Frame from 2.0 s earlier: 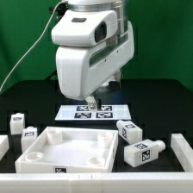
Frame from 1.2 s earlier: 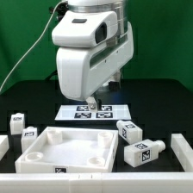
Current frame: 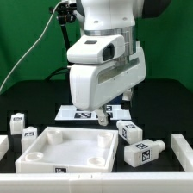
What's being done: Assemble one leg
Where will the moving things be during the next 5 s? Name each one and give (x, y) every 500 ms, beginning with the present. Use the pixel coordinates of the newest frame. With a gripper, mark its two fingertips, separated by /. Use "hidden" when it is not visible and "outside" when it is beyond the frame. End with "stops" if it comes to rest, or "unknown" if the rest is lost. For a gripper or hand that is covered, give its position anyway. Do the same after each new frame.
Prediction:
gripper: (107, 122)/(124, 109) (116, 121)/(141, 113) (123, 125)/(147, 115) (128, 116)/(155, 110) (126, 117)/(154, 112) (116, 114)/(145, 115) (114, 117)/(143, 116) (121, 118)/(150, 115) (122, 124)/(150, 121) (127, 127)/(155, 124) (127, 134)/(154, 131)

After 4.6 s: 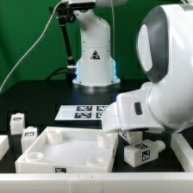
white table leg: (130, 131) (130, 131) (131, 131) (131, 125) (128, 109) (124, 101) (124, 100) (120, 101) (102, 109) (100, 118) (104, 128)
gripper: (128, 129)/(156, 126) (125, 135)/(153, 132) (122, 133)/(149, 131) (130, 132)/(142, 131) (122, 101)/(135, 99) (121, 104)/(134, 101) (118, 91)/(133, 89) (110, 98)/(126, 96) (93, 102)/(109, 101) (90, 108)/(107, 108) (95, 122)/(111, 121)

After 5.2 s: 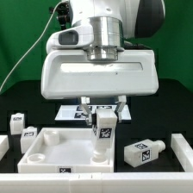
white table leg: (104, 132) (104, 139) (104, 139) (104, 140) (104, 140) (104, 140) (104, 140) (104, 140) (104, 140) (103, 140) (101, 141)
gripper: (95, 124)/(111, 123) (96, 131)/(112, 130) (94, 133)/(110, 132) (81, 126)/(117, 125) (90, 115)/(127, 111) (94, 117)/(130, 110) (82, 119)/(119, 112) (83, 122)/(121, 116) (83, 129)/(119, 123) (93, 128)/(109, 125) (92, 128)/(108, 126)

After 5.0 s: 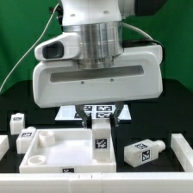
white table leg: (101, 141) (107, 142) (111, 143) (114, 142) (115, 142) (115, 142) (115, 143) (116, 144) (119, 144) (143, 143) (147, 144)
white square tabletop: (70, 152) (96, 150) (116, 148) (117, 148) (117, 148) (117, 148) (117, 148) (114, 149) (110, 149) (121, 150) (121, 150)
white table leg: (144, 152) (156, 159) (166, 165) (166, 165) (166, 165) (166, 165) (165, 166) (165, 166) (165, 166) (170, 167) (177, 167)
gripper: (92, 128)/(108, 126) (97, 128)/(112, 129) (105, 127)/(117, 130) (96, 128)/(129, 130) (94, 131)/(134, 128) (94, 136)/(129, 129) (100, 136)/(123, 131) (104, 135)/(120, 132) (113, 134)/(130, 133) (136, 131)/(150, 133) (139, 130)/(160, 135)

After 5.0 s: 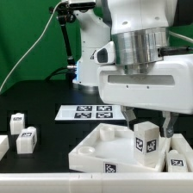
white table leg: (147, 144) (147, 144) (147, 144) (147, 144) (148, 144) (152, 145) (155, 145) stops
white square tabletop: (121, 150) (121, 150) (121, 150) (121, 150) (121, 151) (123, 152) (124, 153) stops
gripper: (139, 130)/(160, 135) (132, 131)/(168, 134) (130, 134)/(169, 130) (130, 136)/(163, 129) (139, 134)/(154, 131) (143, 133)/(160, 131) (148, 131)/(164, 133) (149, 130)/(162, 134) (138, 131)/(175, 134) (135, 133)/(174, 132) (137, 135)/(171, 130)

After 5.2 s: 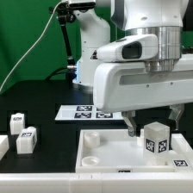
white table leg: (156, 145) (154, 146) (157, 146) (157, 145) (157, 146) (157, 146) (157, 146) (157, 146) (156, 148) (154, 147) (151, 145)
white square tabletop: (124, 153) (123, 153) (124, 154) (124, 154) (124, 155) (124, 155) (124, 155) (124, 155) (123, 154) (122, 152) (122, 150)
gripper: (137, 135)/(169, 129) (146, 134)/(161, 131) (149, 132)/(166, 132) (152, 129)/(167, 132) (150, 130)/(169, 135) (137, 129)/(176, 133) (137, 134)/(176, 134) (141, 135)/(168, 134) (147, 134)/(163, 134) (150, 132)/(168, 134) (144, 130)/(159, 134)

